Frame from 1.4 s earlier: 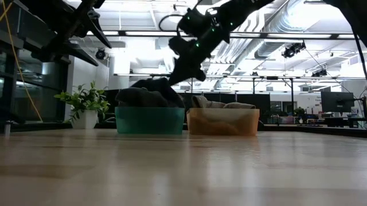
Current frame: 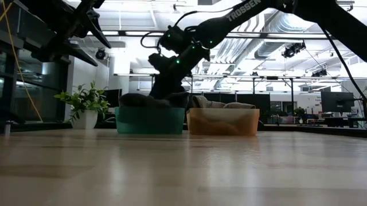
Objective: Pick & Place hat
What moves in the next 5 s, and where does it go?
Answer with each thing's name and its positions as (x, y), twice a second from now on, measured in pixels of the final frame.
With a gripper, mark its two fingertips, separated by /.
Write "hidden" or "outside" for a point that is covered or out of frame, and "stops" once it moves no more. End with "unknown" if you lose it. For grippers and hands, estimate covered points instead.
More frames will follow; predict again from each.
robot's left gripper: (99, 62)/(111, 47) (99, 62)/(111, 47) (99, 62)/(111, 47) (99, 62)/(111, 47) (99, 62)/(111, 47) (99, 62)/(111, 47) (101, 60)/(112, 46) (106, 47)/(109, 28) (102, 49)/(101, 29) (102, 52)/(102, 34) (102, 54)/(102, 36)
robot's right gripper: (148, 98)/(148, 98) (154, 80)/(154, 80) (188, 88)/(188, 88) (183, 104)/(183, 104) (179, 108)/(179, 108) (181, 101)/(181, 101) (191, 67)/(191, 67) (219, 39)/(219, 39) (256, 28)/(256, 28) (272, 30)/(272, 30) (279, 33)/(279, 33)

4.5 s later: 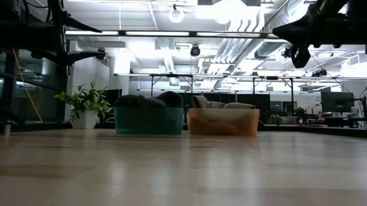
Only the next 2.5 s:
robot's left gripper: (102, 52)/(102, 34) (102, 54)/(102, 36) (102, 54)/(102, 36) (98, 73)/(101, 60) stops
robot's right gripper: (272, 30)/(272, 30) (279, 33)/(279, 33) (284, 32)/(284, 32) (288, 47)/(288, 47) stops

